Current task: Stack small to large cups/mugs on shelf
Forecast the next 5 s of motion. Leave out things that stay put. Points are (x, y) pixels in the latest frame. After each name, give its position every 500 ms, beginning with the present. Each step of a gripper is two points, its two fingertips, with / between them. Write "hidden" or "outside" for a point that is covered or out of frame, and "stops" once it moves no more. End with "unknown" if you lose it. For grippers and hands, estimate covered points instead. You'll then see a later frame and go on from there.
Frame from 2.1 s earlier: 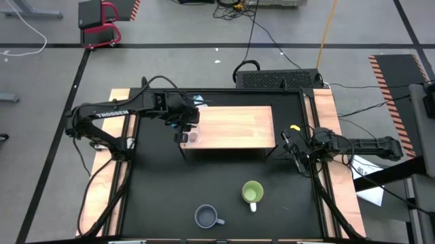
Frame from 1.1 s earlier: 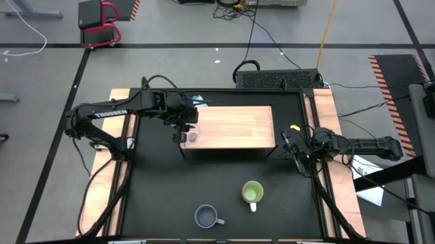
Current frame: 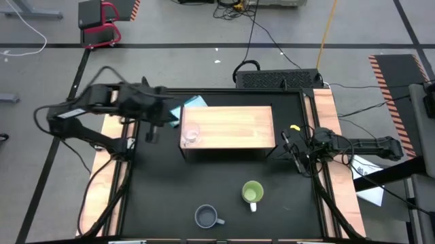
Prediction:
left gripper: (179, 121)/(179, 118) (167, 119)/(167, 117) (166, 130)/(166, 129) (167, 142)/(167, 140) (170, 152)/(170, 150) (171, 157)/(171, 155) (171, 158)/(171, 157) stops

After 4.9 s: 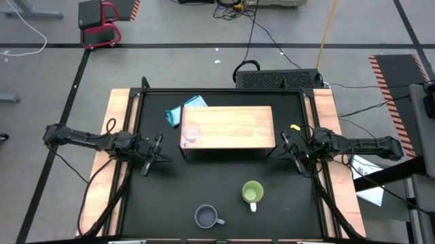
left gripper: (172, 161)/(172, 160) (172, 162)/(172, 160) (173, 162)/(173, 161) (171, 163)/(171, 162) (163, 166)/(164, 164) (166, 171)/(167, 169) (172, 176)/(173, 175) (178, 182)/(178, 180) (176, 186)/(177, 184) (181, 198)/(184, 192) (192, 210)/(196, 205)

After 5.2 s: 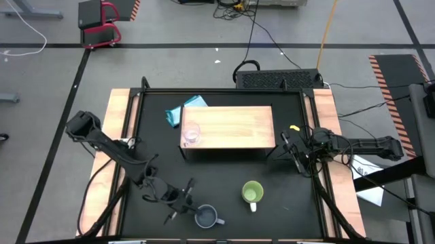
left gripper: (198, 215)/(201, 211) (199, 213)/(203, 209) (201, 211)/(204, 207) (207, 214)/(211, 209) (211, 218)/(217, 211) (206, 220)/(213, 212) stops

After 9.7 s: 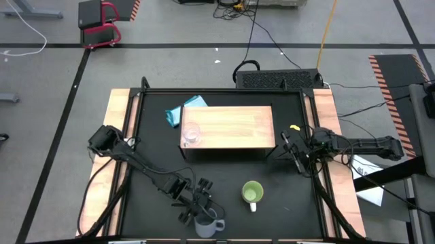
gray-blue mug: (207, 222) (213, 220) (221, 220) (230, 226) (230, 226) (230, 226) (230, 226) (230, 226) (230, 226) (230, 225) (229, 222)
left gripper: (204, 216)/(208, 209) (208, 215)/(212, 208) (210, 217)/(214, 211) (215, 219)/(219, 213) (220, 220)/(224, 215) (224, 226)/(228, 220) (223, 228)/(228, 221) (222, 227)/(226, 220) (220, 229)/(225, 221) (222, 228)/(228, 221) (221, 224)/(226, 219)

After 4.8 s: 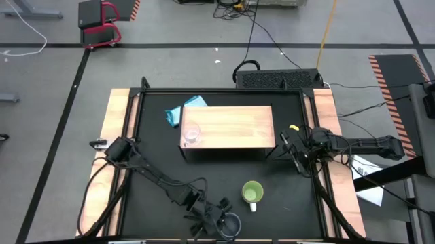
gray-blue mug: (229, 224) (228, 219) (228, 214) (227, 211) (222, 206) (217, 203) (219, 200) (223, 184) (223, 168) (221, 160) (221, 158)
left gripper: (222, 226)/(226, 220) (221, 222)/(225, 217) (220, 218)/(224, 214) (219, 215)/(223, 211) (215, 211)/(218, 207) (210, 208)/(214, 204) (212, 205)/(215, 201) (216, 190)/(219, 186) (218, 175)/(219, 171) (216, 167)/(217, 163) (216, 165)/(217, 161)

